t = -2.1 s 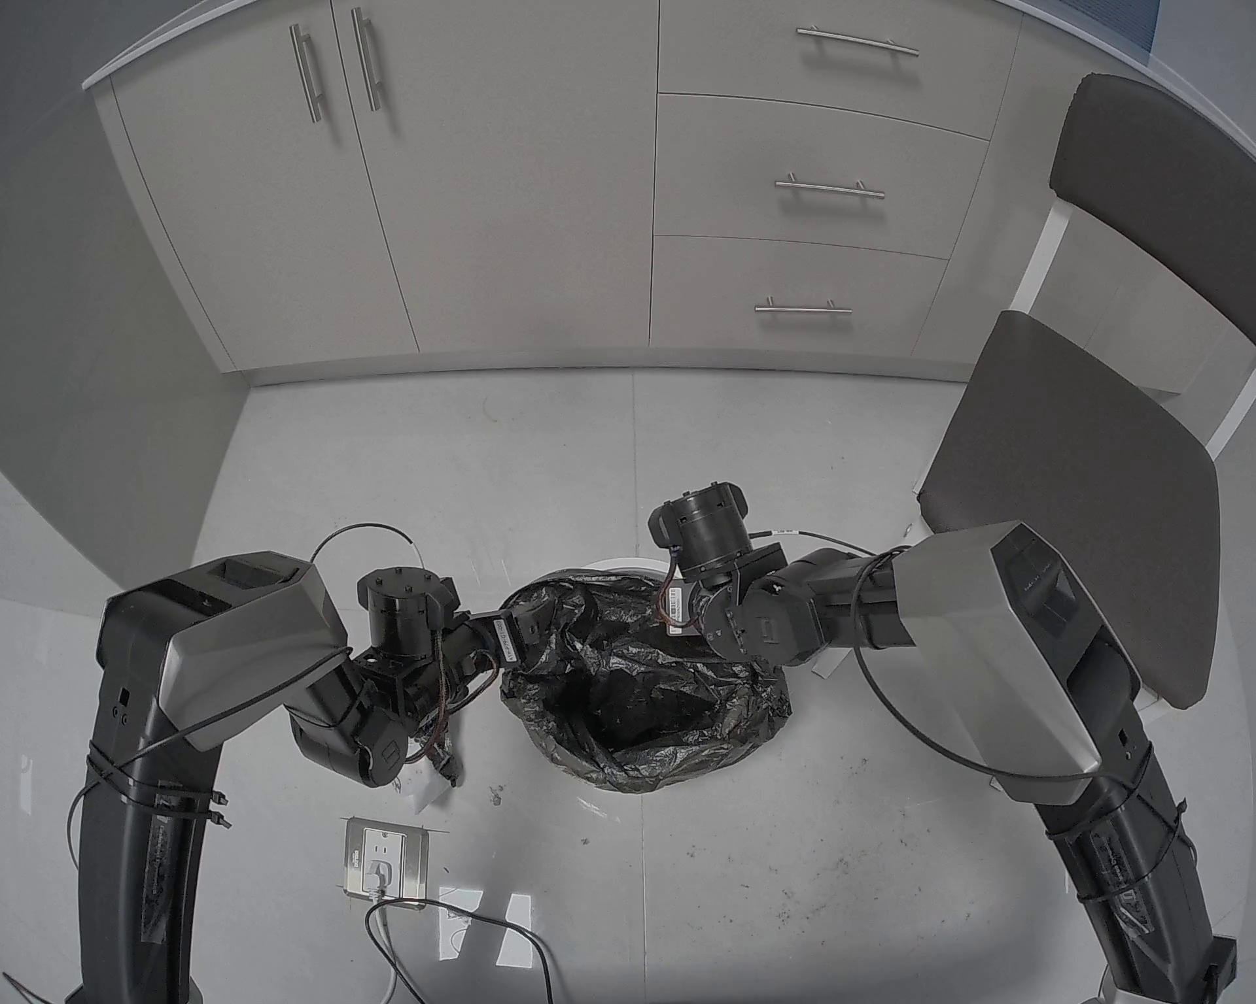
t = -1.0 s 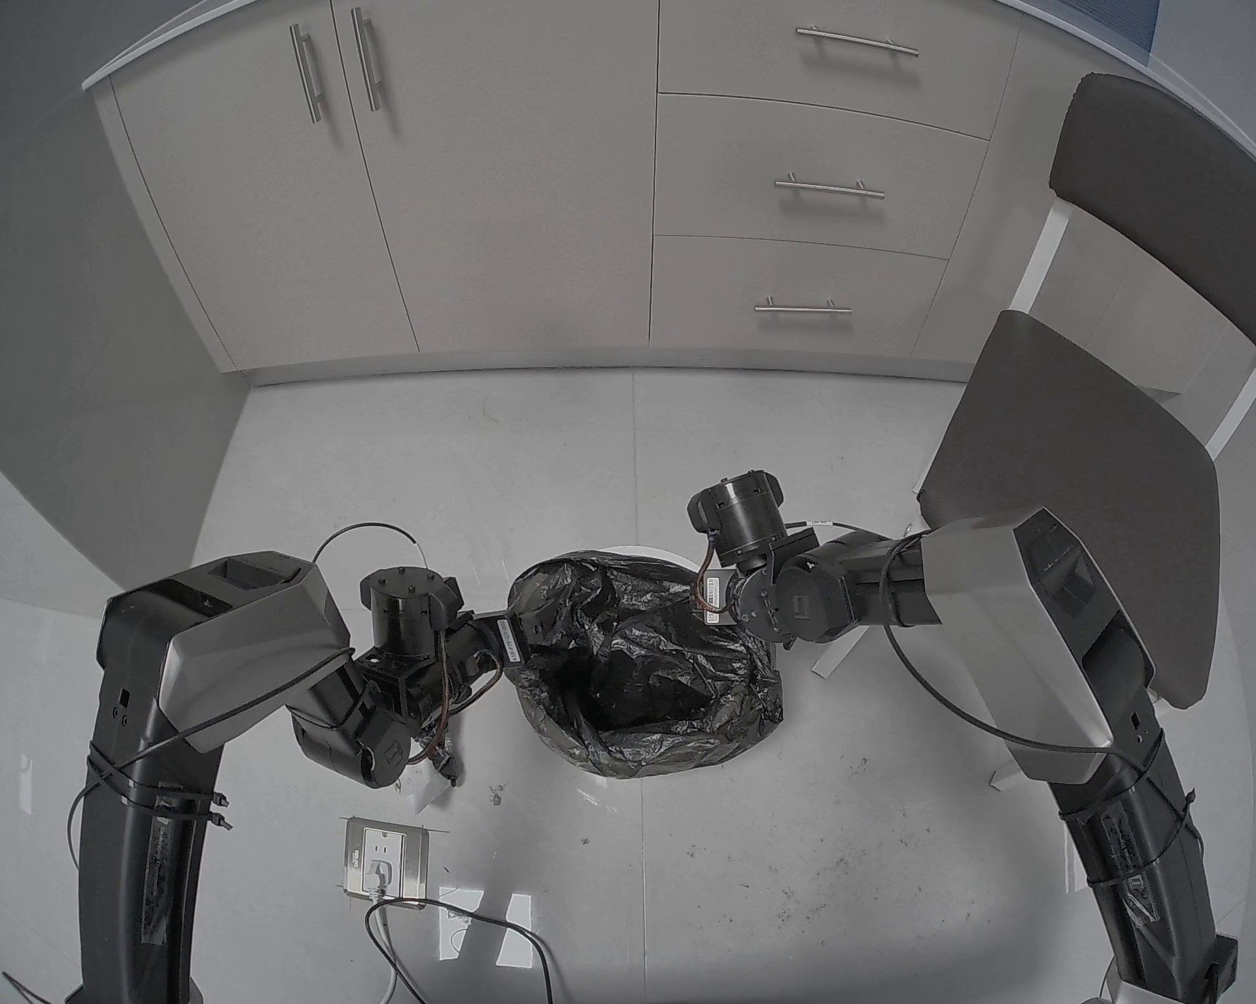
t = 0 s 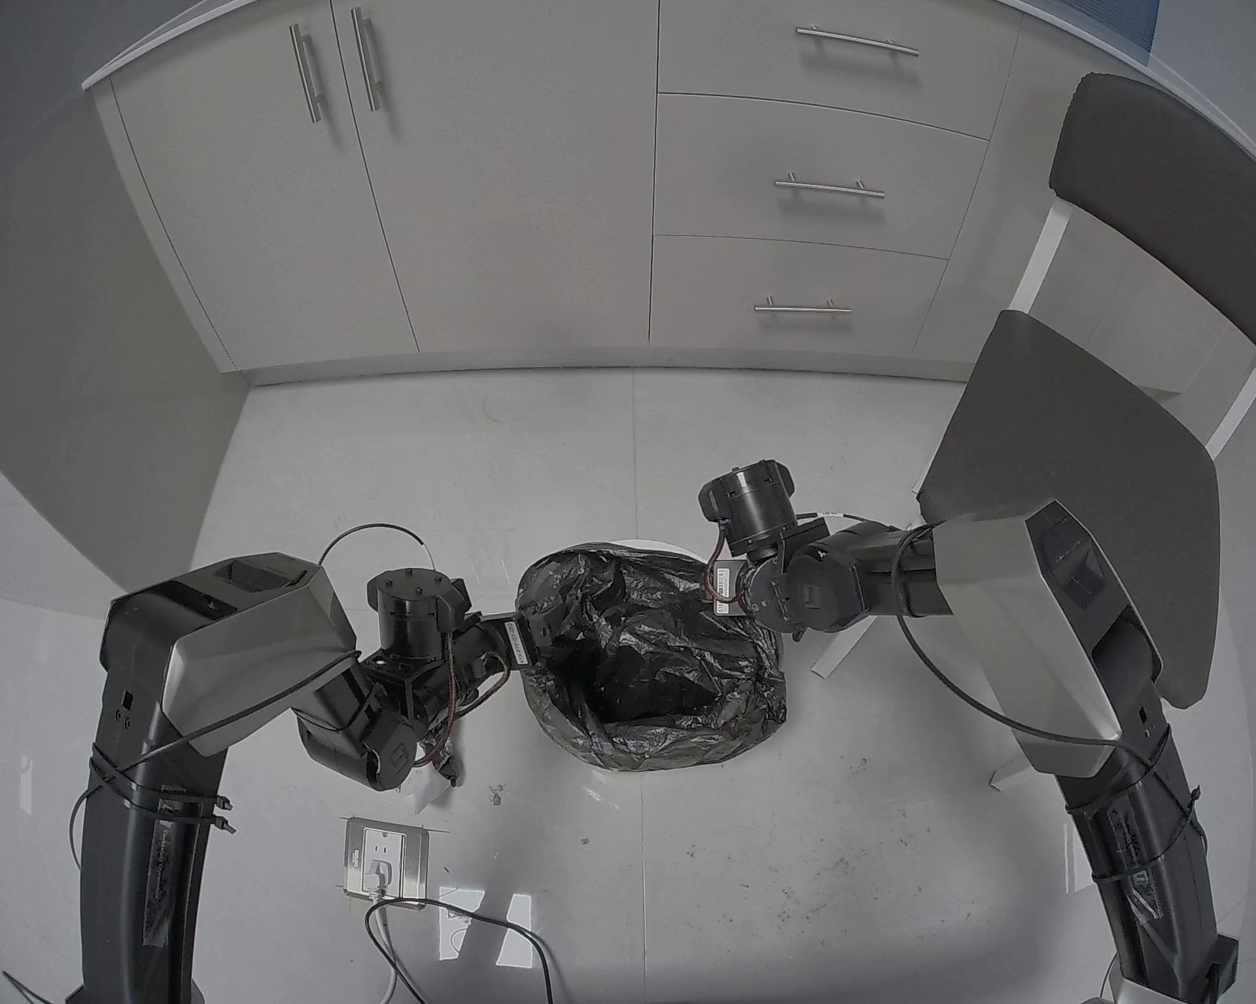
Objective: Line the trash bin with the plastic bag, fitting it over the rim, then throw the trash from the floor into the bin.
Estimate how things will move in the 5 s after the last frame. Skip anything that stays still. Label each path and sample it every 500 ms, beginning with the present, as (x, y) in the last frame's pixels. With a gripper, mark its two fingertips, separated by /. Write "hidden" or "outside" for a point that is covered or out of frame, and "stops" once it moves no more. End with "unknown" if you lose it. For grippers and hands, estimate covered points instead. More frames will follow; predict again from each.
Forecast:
black plastic bag: (652, 657) (647, 658) (644, 659) (646, 657) (644, 657) (633, 661) (624, 665) (615, 669) (611, 673) (616, 675) (623, 666)
white trash bin: (644, 657) (640, 659) (638, 661) (640, 659) (638, 659) (629, 663) (621, 667) (613, 671) (609, 675) (612, 676) (619, 670)
robot's left gripper: (482, 617)/(559, 607) (485, 618)/(562, 609) (486, 624)/(562, 614) (492, 627)/(569, 619) (495, 628)/(572, 619) (499, 643)/(576, 636) (508, 666)/(587, 664) (498, 711)/(577, 718) (507, 738)/(588, 750) (527, 752)/(610, 769) (530, 749)/(615, 764)
robot's right gripper: (715, 581)/(805, 579) (722, 573)/(809, 572) (723, 560)/(812, 560) (752, 600)/(835, 598) (767, 621)/(848, 618) (758, 626)/(843, 621) (735, 665)/(826, 647) (740, 691)/(830, 670) (719, 669)/(814, 649) (684, 662)/(782, 644) (659, 641)/(759, 622)

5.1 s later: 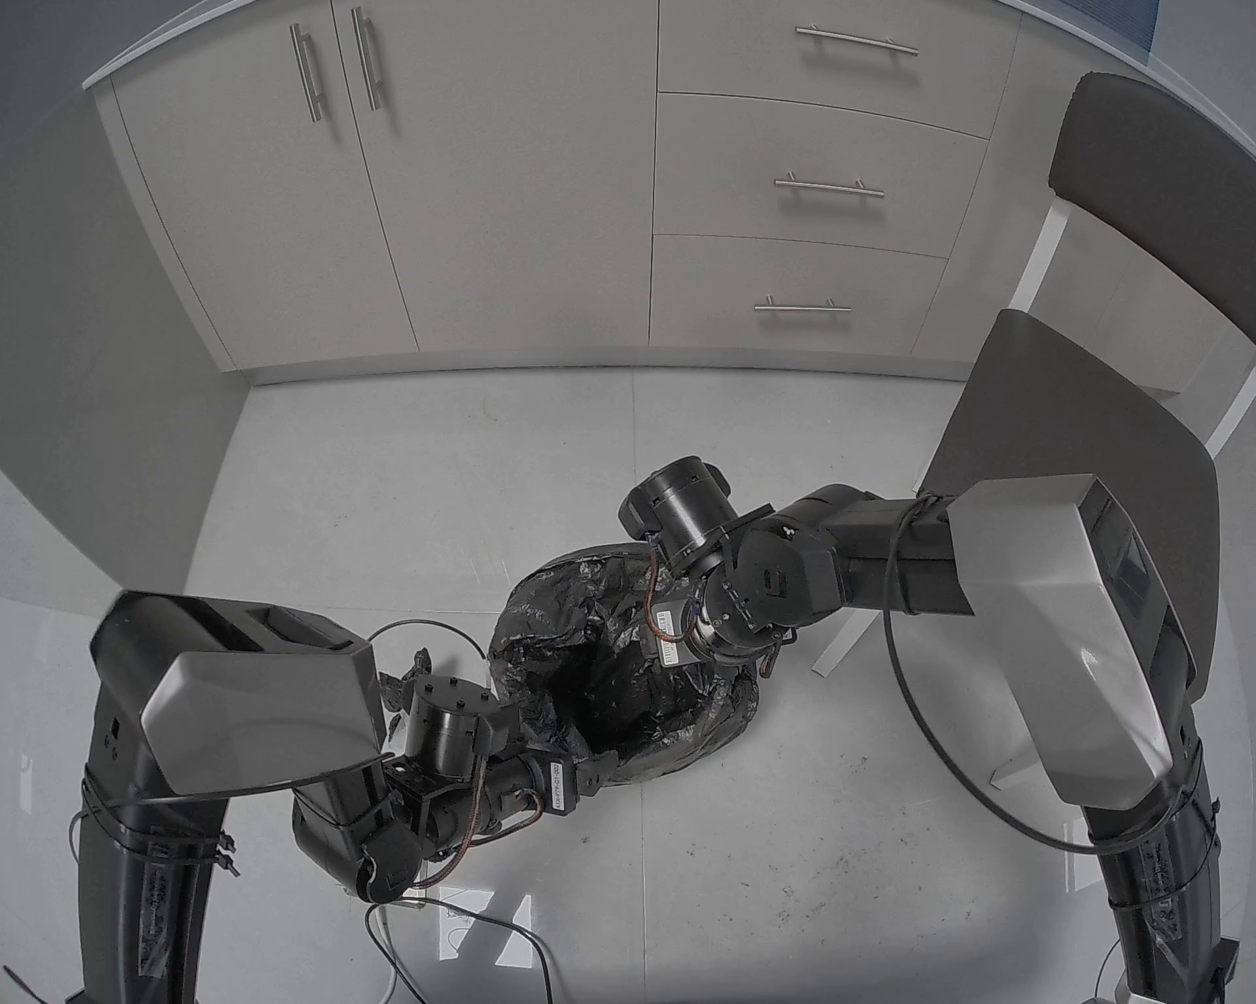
black plastic bag: (624, 665) (622, 674) (619, 679) (618, 680) (618, 680) (618, 680) (618, 680) (618, 680) (618, 681) (618, 682) (618, 707)
white trash bin: (620, 669) (618, 676) (616, 681) (616, 682) (616, 682) (616, 682) (616, 682) (616, 682) (616, 683) (616, 684) (616, 709)
robot's left gripper: (528, 743)/(613, 757) (499, 712)/(590, 723) (454, 562)/(542, 572) (426, 561)/(509, 571) (422, 571)/(505, 581) (408, 579)/(491, 589) (406, 589)/(489, 599) (411, 600)/(493, 611) (407, 598)/(490, 609) (406, 587)/(489, 590) (405, 583)/(487, 581)
robot's right gripper: (658, 639)/(759, 620) (660, 634)/(762, 616) (655, 634)/(758, 614) (607, 615)/(701, 575) (606, 582)/(691, 531) (606, 621)/(686, 568) (637, 631)/(714, 582) (640, 617)/(718, 567) (631, 588)/(713, 538) (624, 587)/(707, 537) (623, 598)/(705, 547)

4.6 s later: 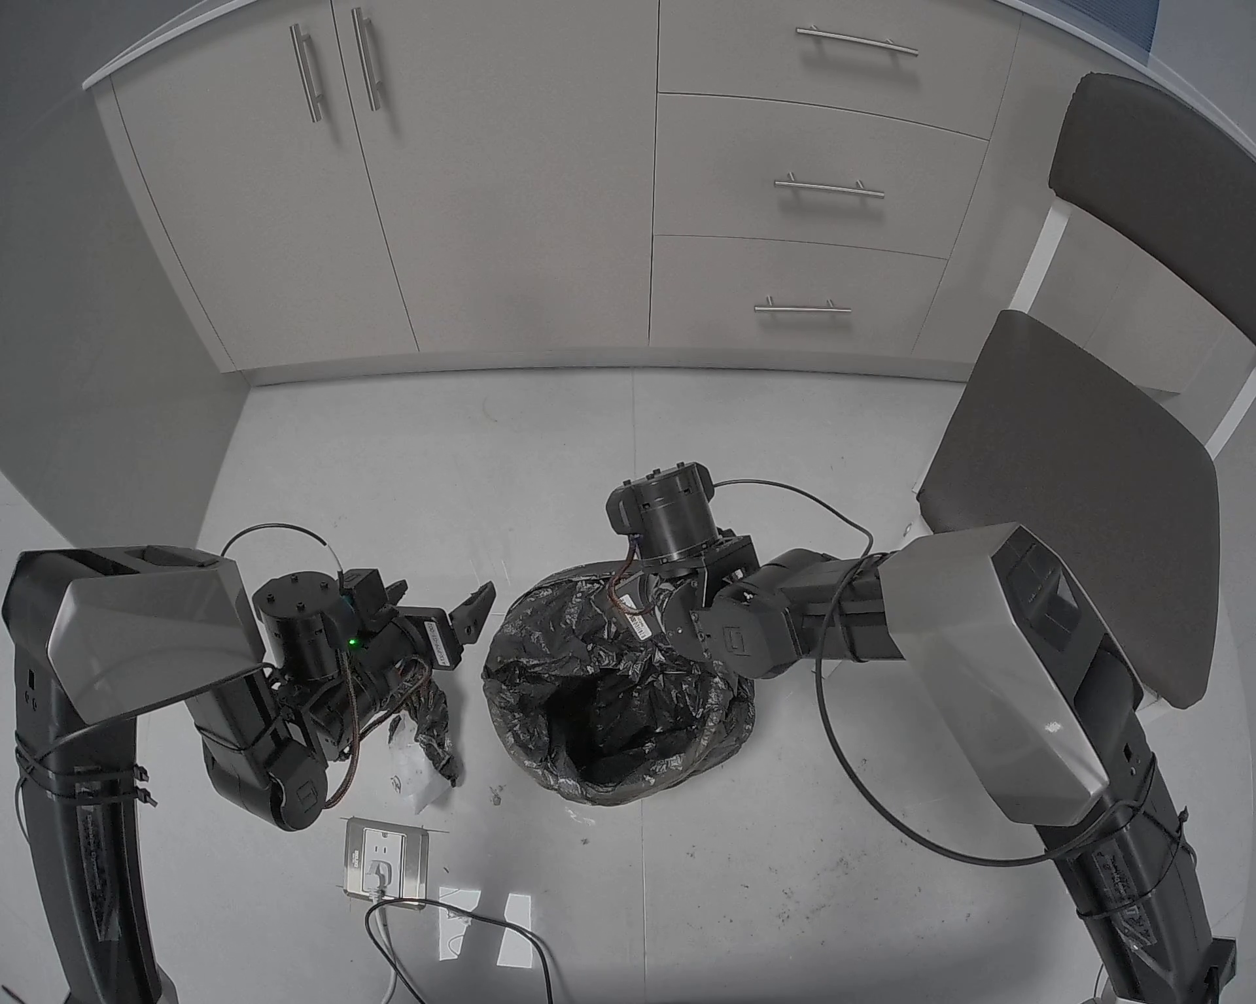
black plastic bag: (618, 682) (618, 714) (618, 745) (618, 751) (618, 750) (618, 745) (618, 747) (618, 747) (614, 757) stops
white trash bin: (616, 684) (615, 716) (614, 747) (614, 753) (614, 752) (614, 749) (614, 749) (614, 749) (610, 759) stops
crumpled black and white plastic trash: (420, 733) (418, 756) (416, 778) stops
robot's left gripper: (406, 586)/(489, 588) (405, 583)/(487, 582) (407, 587)/(489, 586) (406, 588)/(487, 587) (407, 592)/(488, 591) (407, 592)/(489, 591) (409, 592)/(490, 590) (409, 595)/(490, 594) (411, 602)/(491, 601) (412, 609)/(492, 608) (439, 625)/(520, 627)
robot's right gripper: (624, 588)/(706, 537) (618, 607)/(699, 556) (617, 630)/(696, 576) (599, 641)/(678, 585) (597, 651)/(675, 594) (632, 621)/(711, 569) (633, 612)/(713, 560) (658, 614)/(737, 566) (657, 630)/(734, 583) (683, 640)/(757, 594) (632, 633)/(716, 585)

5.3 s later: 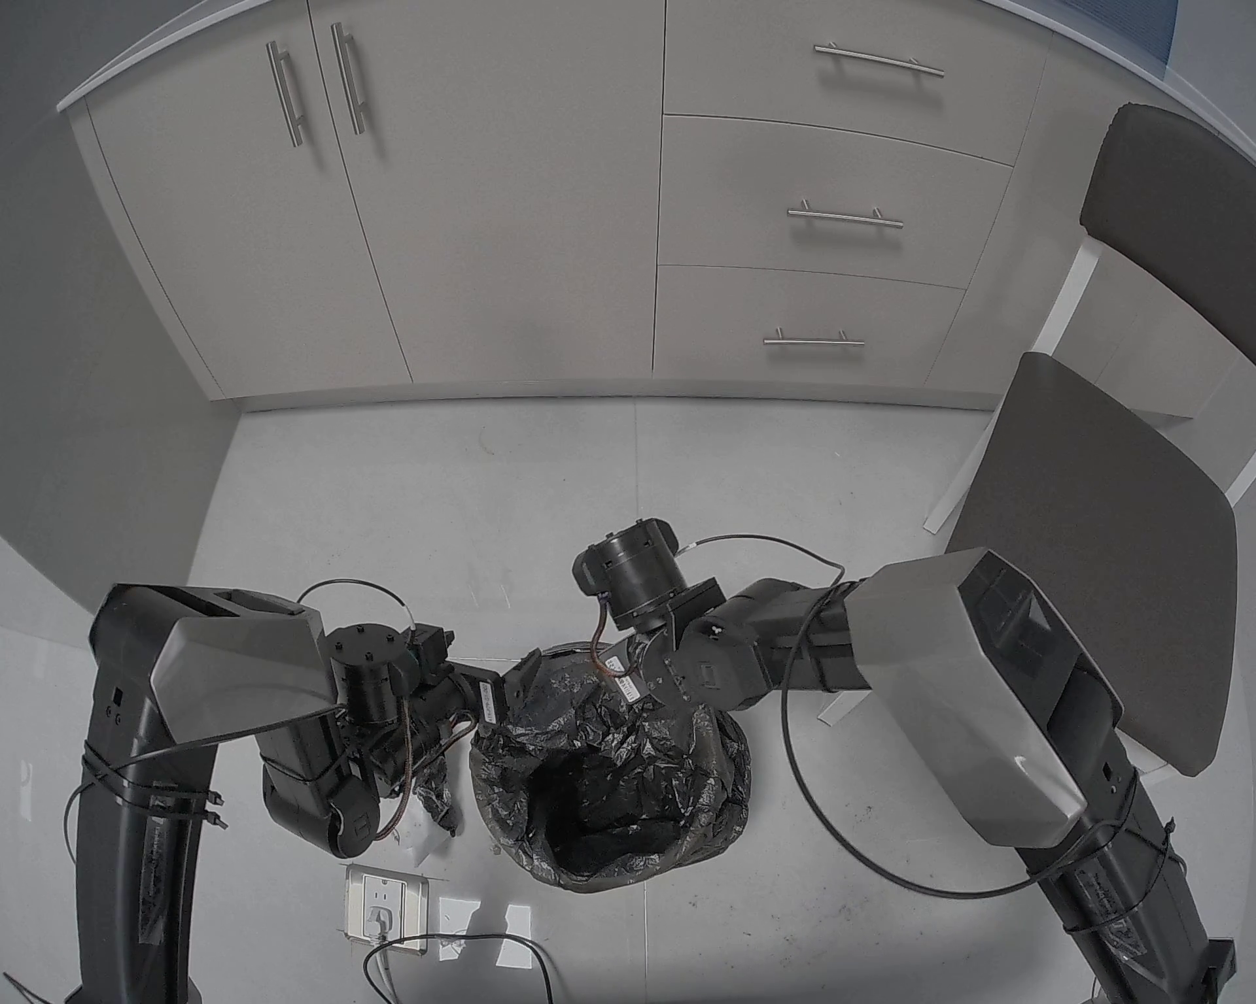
crumpled black and white plastic trash: (416, 782) (416, 782) (416, 782) (416, 782) (416, 782) (416, 782) (416, 782) (416, 782) (416, 782) (416, 782) (426, 810)
robot's left gripper: (455, 637)/(537, 654) (474, 660)/(554, 683) (477, 661)/(555, 684) (485, 683)/(568, 694) (392, 612)/(469, 604) (313, 600)/(382, 593) (320, 575)/(382, 557) (330, 539)/(390, 514) (375, 671)/(434, 646) (386, 725)/(446, 702) (394, 800)/(457, 781)
robot's right gripper: (620, 657)/(702, 607) (626, 681)/(705, 632) (653, 687)/(729, 639) (676, 744)/(753, 692) (643, 742)/(742, 694) (611, 713)/(716, 669) (600, 679)/(709, 639) (612, 664)/(718, 627) (625, 655)/(728, 622) (630, 654)/(732, 623) (640, 656)/(741, 625)

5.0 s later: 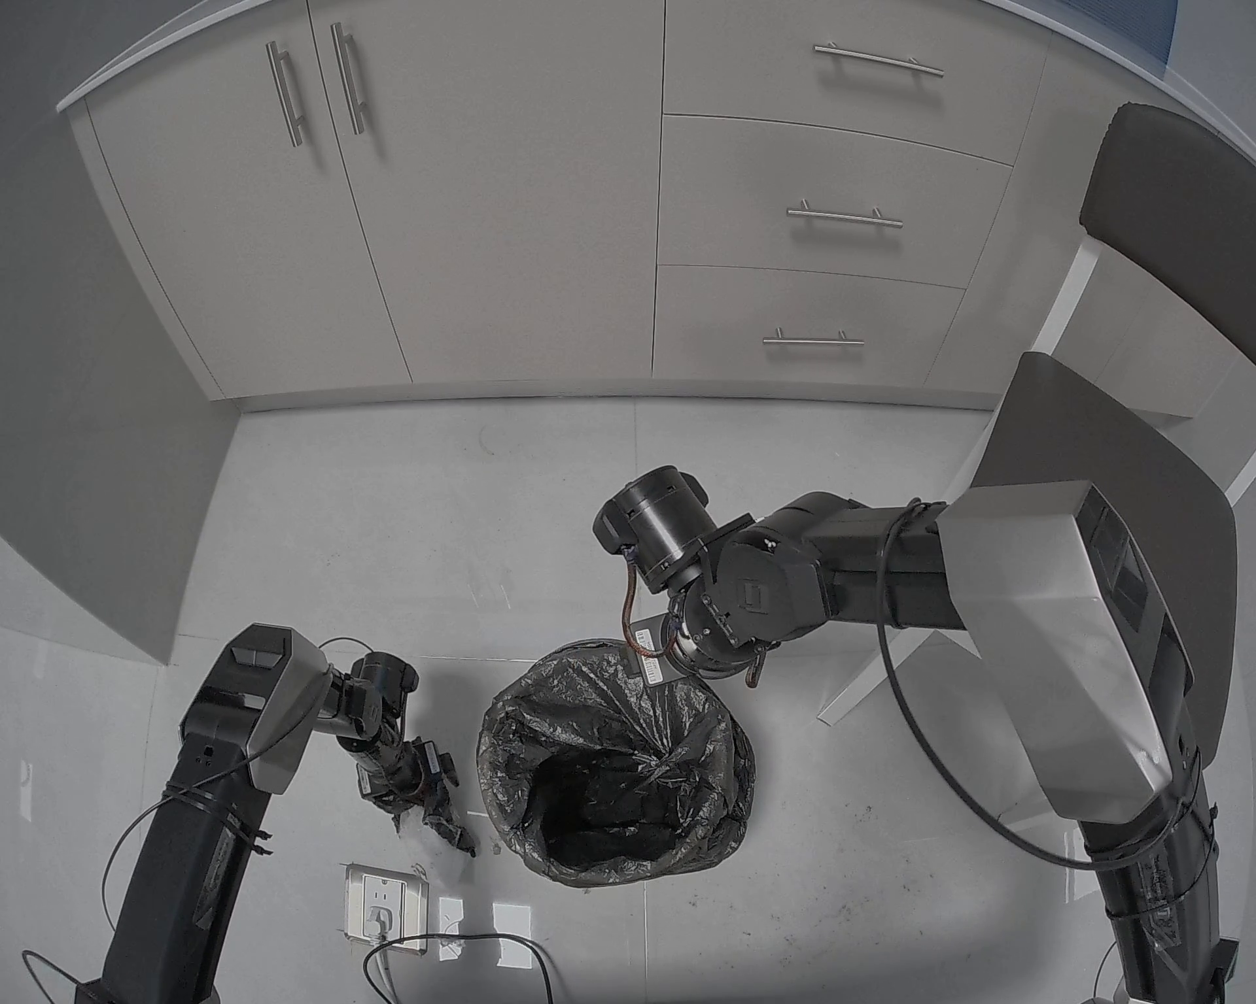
crumpled black and white plastic trash: (426, 810) (432, 827) (412, 881) (387, 837) (408, 792) (480, 786) (546, 779) (581, 773) stops
robot's left gripper: (394, 800)/(457, 781) (418, 813)/(438, 807) (402, 862)/(408, 860) (372, 813)/(378, 811) (395, 766)/(404, 762) (481, 738)/(491, 736) (551, 719)/(560, 718) (588, 703)/(598, 702) (557, 698)/(642, 687) (547, 691)/(637, 668) (597, 686)/(601, 685)
robot's right gripper: (640, 656)/(741, 625) (644, 659)/(743, 629) (662, 644)/(767, 611) (696, 611)/(819, 566) (728, 560)/(868, 509) (735, 538)/(880, 490) (742, 519)/(890, 473) (744, 512)/(896, 465) stops

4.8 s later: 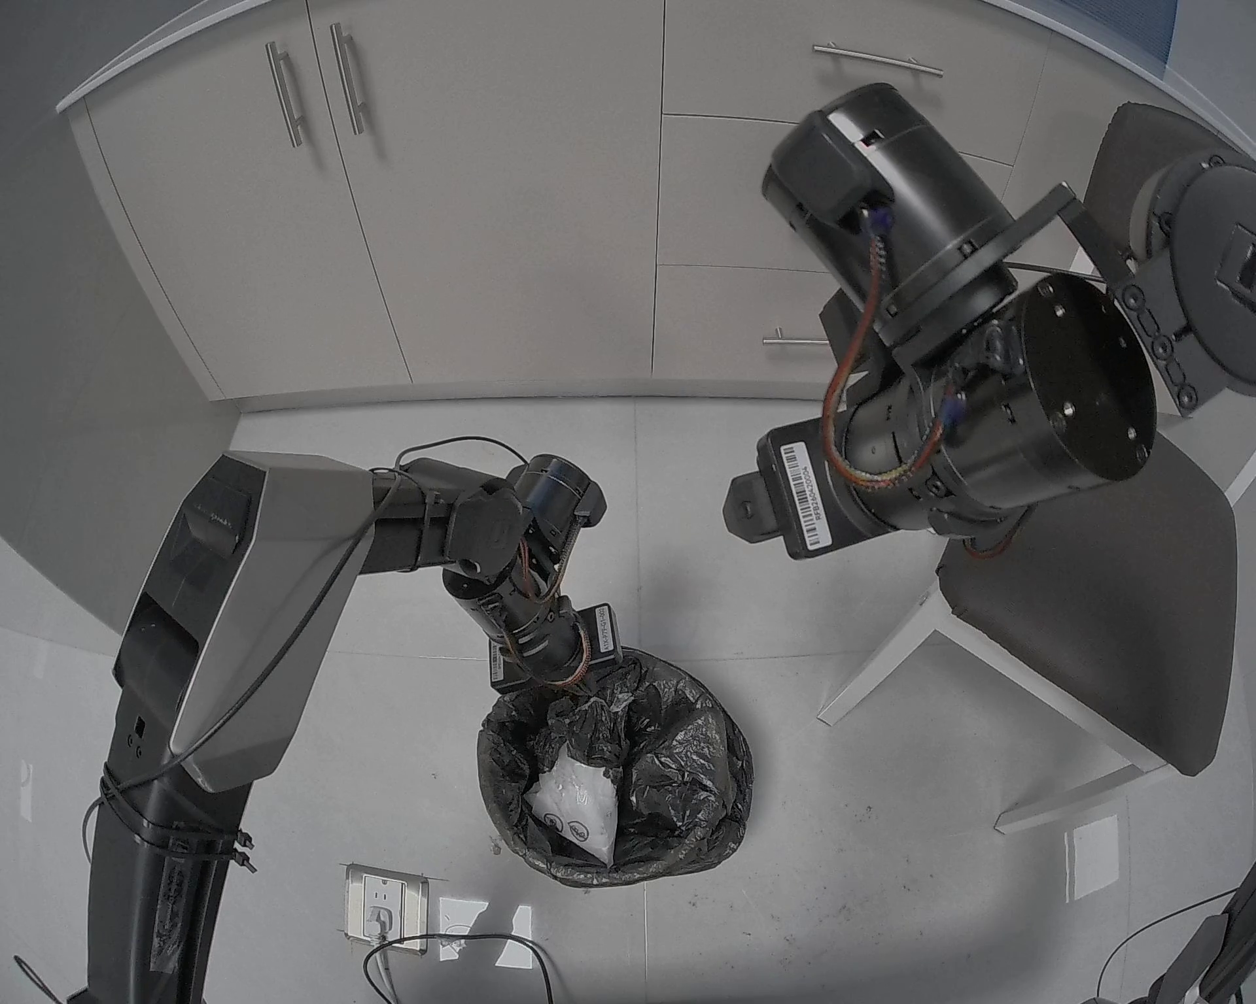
crumpled black and white plastic trash: (585, 776) (585, 783) (585, 795) (583, 803) (585, 806) (587, 795) stops
robot's left gripper: (588, 690)/(594, 689) (602, 702)/(606, 702) (615, 739)/(619, 738) (610, 770)/(614, 770) (624, 772)/(628, 771) (637, 693)/(642, 693) (556, 608)/(562, 609) (148, 574)/(152, 577) outside outside outside
robot's right gripper: (738, 509)/(892, 466) (730, 498)/(886, 458) (728, 485)/(884, 451) (739, 476)/(896, 445) (740, 472)/(897, 442) (742, 478)/(899, 446) (818, 544)/(963, 474) (1062, 456)/(1164, 357) outside outside outside

